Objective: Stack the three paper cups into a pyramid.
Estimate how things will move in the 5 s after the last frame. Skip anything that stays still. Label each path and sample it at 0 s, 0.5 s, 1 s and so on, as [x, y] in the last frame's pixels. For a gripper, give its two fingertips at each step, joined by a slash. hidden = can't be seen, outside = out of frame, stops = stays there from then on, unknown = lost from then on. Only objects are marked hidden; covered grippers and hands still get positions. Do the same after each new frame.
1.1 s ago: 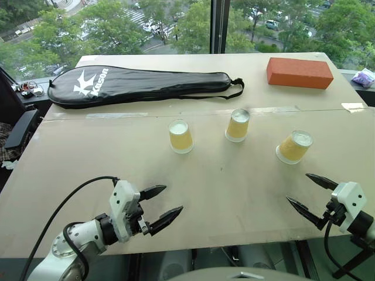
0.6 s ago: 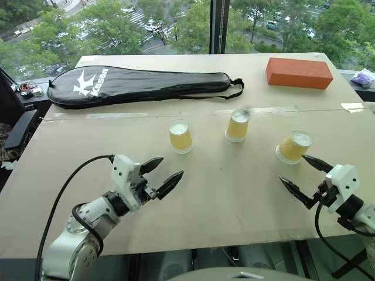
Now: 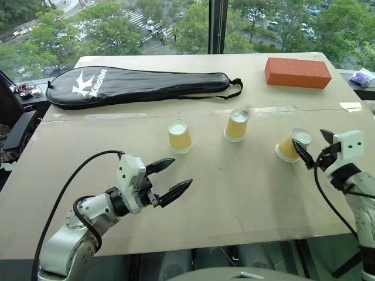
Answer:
yellow paper cup: [294, 147] [289, 140] [266, 142] [243, 148] [220, 153] [215, 152] [215, 151] stops
yellow paper cup: [237, 125] [237, 125] [237, 125] [237, 125] [237, 125] [237, 125] [237, 125] [237, 125] [242, 122] [248, 124] [243, 151]
left gripper: [175, 159]/[193, 179] [175, 162]/[192, 183] [172, 165]/[190, 186] [169, 168]/[188, 189] [166, 171]/[186, 191] [166, 171]/[186, 192] [166, 169]/[186, 190] [167, 167]/[187, 189] [168, 165]/[188, 188] [169, 163]/[189, 185] [169, 161]/[189, 184]
right gripper: [320, 129]/[292, 138] [303, 126]/[284, 136] [275, 129]/[260, 141] [251, 134]/[238, 149] [226, 139]/[215, 156] [225, 132]/[214, 150] [235, 121]/[222, 139] [245, 110]/[230, 129] [248, 107]/[235, 123] [252, 114]/[242, 127] [246, 139]/[237, 156]

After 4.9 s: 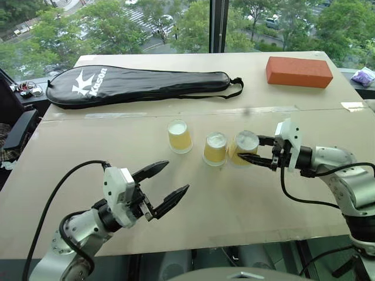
yellow paper cup: [243, 149] [242, 162] [240, 155] stops
yellow paper cup: [180, 137] [180, 137] [180, 137] [180, 137] [180, 137] [189, 122] [198, 106] [219, 115] [229, 123] [238, 131] [238, 132]
left gripper: [169, 162]/[189, 184] [169, 159]/[189, 181] [168, 162]/[189, 184] [165, 167]/[185, 188] [155, 139]/[176, 153] [173, 120]/[192, 132] [191, 100]/[208, 111] [216, 109]/[230, 121] [227, 115]/[239, 131] [238, 122]/[247, 141] [208, 134]/[220, 151]
right gripper: [247, 137]/[237, 154] [246, 148]/[237, 166] [241, 142]/[234, 159] [241, 140]/[230, 168] [255, 136]/[246, 166] [267, 143]/[257, 173] [280, 150]/[267, 181] [295, 151]/[281, 181] [307, 147]/[293, 177] [320, 143]/[304, 173] [315, 145]/[301, 174]

